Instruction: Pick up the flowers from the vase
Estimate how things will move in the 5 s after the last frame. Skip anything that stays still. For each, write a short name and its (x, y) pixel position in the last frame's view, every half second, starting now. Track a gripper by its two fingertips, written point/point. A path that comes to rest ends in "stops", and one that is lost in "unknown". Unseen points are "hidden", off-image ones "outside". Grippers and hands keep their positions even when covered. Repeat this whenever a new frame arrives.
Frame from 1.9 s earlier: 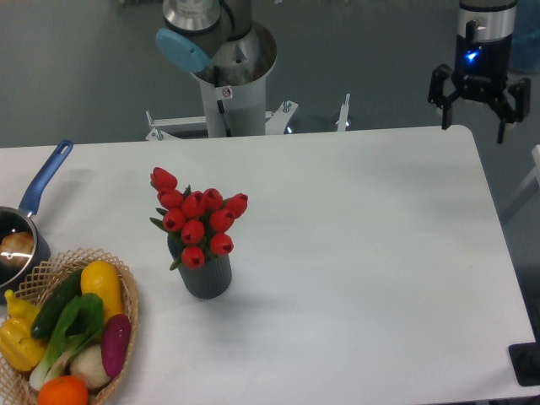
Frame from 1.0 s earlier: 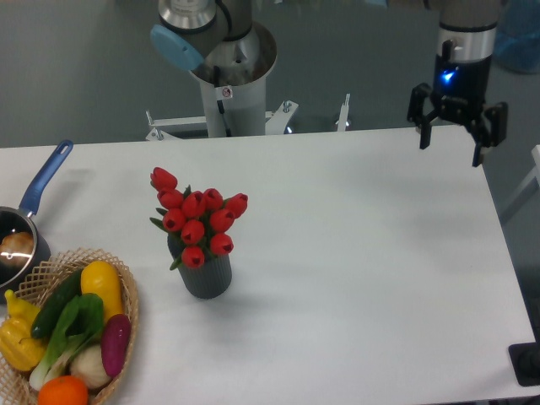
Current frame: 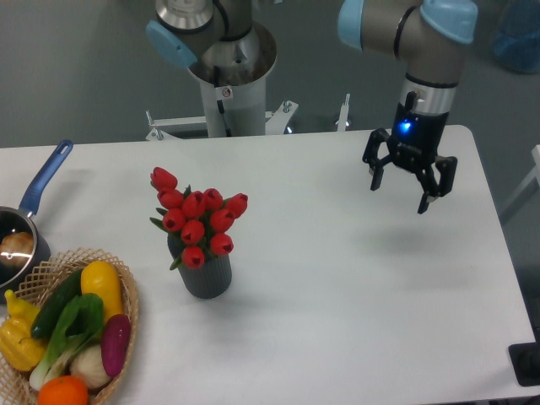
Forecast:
gripper: (419, 211)/(375, 190) (389, 231)/(349, 206) (328, 229)/(294, 201) (293, 221)/(258, 189) (265, 215)/(233, 181) (235, 220)/(206, 183) (229, 224)/(199, 186) (228, 235)/(197, 197) (221, 240)/(190, 202) (216, 245)/(186, 206) (213, 250)/(183, 211)

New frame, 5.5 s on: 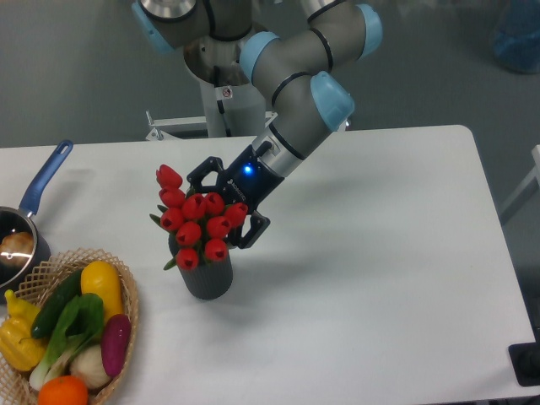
red tulip bouquet: (196, 226) (195, 226) (193, 226) (193, 228) (192, 228) (199, 218) (205, 209) (214, 198) (225, 187) (236, 175) (248, 164)
gripper: (214, 252)/(184, 212) (212, 251)/(186, 216) (206, 248)/(188, 223) (207, 246)/(190, 224) (205, 245)/(190, 225) (201, 242)/(186, 222) (208, 234)/(192, 214) (212, 223)/(195, 203) (219, 213)/(200, 193) (232, 203)/(212, 183) (243, 196)/(222, 176)

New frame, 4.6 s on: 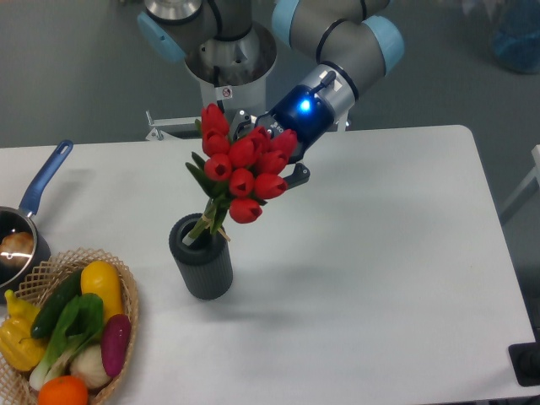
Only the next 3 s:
red tulip bouquet: (238, 172) (251, 161) (264, 152) (277, 140) (283, 135) (285, 137) (286, 139)
gripper: (235, 201)/(215, 181) (247, 194)/(226, 175) (260, 186)/(238, 167) (270, 174)/(247, 154) (276, 171)/(252, 151) (273, 174)/(249, 154) (279, 179)/(256, 160)

